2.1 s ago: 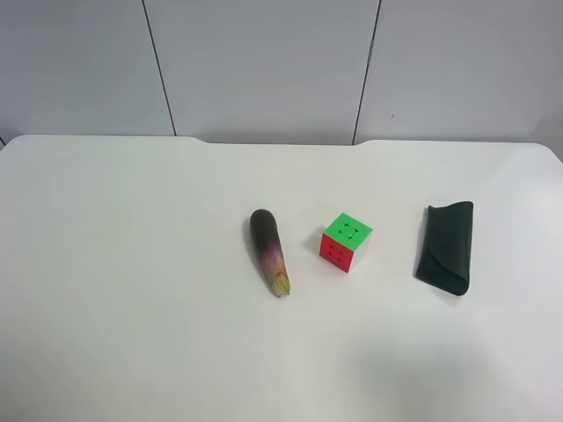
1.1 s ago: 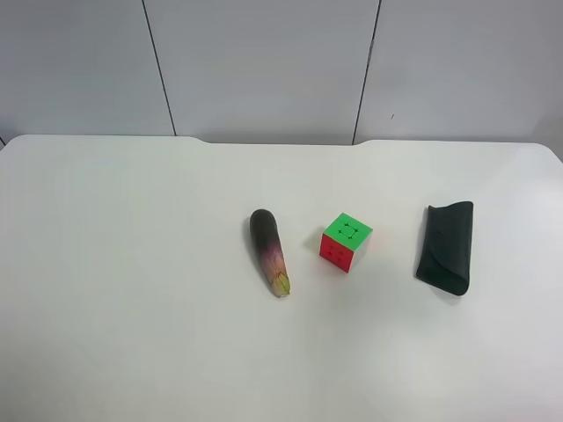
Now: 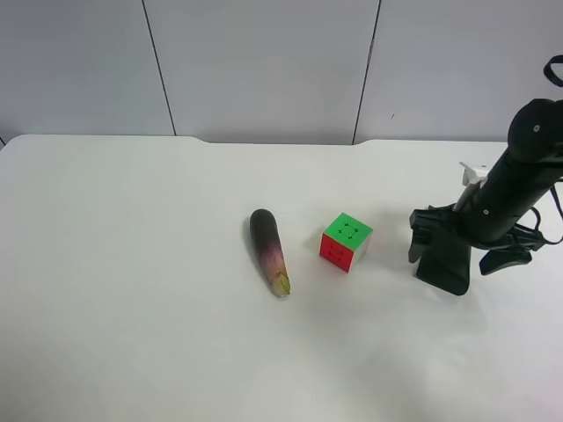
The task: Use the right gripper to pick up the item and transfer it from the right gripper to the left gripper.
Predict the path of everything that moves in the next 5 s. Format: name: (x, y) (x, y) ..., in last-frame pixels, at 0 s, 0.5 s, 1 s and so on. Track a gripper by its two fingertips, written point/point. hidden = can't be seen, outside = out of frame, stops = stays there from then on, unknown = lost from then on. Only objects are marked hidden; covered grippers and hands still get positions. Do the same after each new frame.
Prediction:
black glasses case: (447, 247) (447, 247) (445, 246) (446, 243) (460, 229) (484, 200) (452, 177) (380, 175) (324, 184) (285, 191) (245, 197)
right gripper: (412, 260)/(483, 273) (405, 262)/(472, 274) (412, 260)/(464, 269) (424, 258)/(460, 264) (442, 246)/(472, 250) (470, 225)/(494, 223) (450, 211)/(469, 206) (396, 217)/(412, 205) (355, 233)/(367, 213) (324, 246)/(334, 221) (292, 259)/(300, 229)

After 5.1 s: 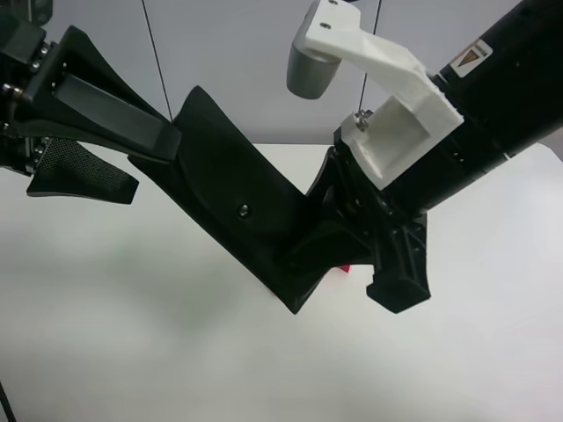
black glasses case: (236, 199) (224, 193) (212, 187) (201, 184) (196, 191) (192, 196) (192, 196) (192, 196) (193, 193) (171, 171) (140, 147)
left gripper: (175, 145)/(135, 192) (177, 139)/(144, 175) (179, 133)/(153, 158) (181, 129)/(161, 146) (179, 138)/(158, 154) (177, 145)/(157, 160) (177, 145)/(157, 160) (177, 145)/(157, 160) (178, 143)/(158, 158) (163, 134)/(146, 147) (141, 124)/(130, 134)
right gripper: (285, 262)/(292, 230) (271, 261)/(278, 225) (257, 260)/(263, 220) (251, 265)/(261, 210) (324, 291)/(345, 184) (441, 298)/(457, 181) outside outside outside outside outside

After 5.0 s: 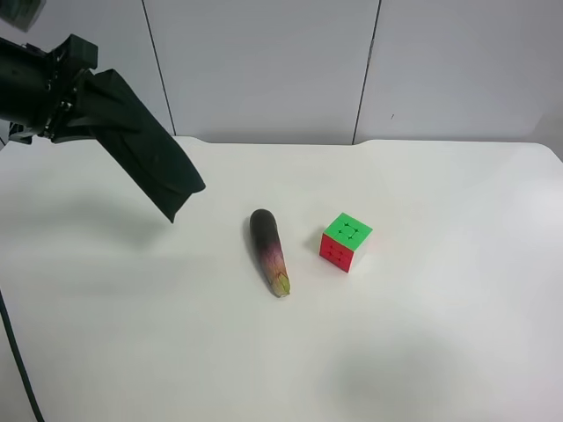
black glasses case: (141, 145) (131, 168) (121, 190) (121, 210) (133, 226) stops
left gripper: (141, 123)/(130, 132) (139, 138)/(122, 154) (137, 153)/(114, 175) (125, 152)/(98, 170) (98, 131)/(74, 132) outside outside outside outside outside outside

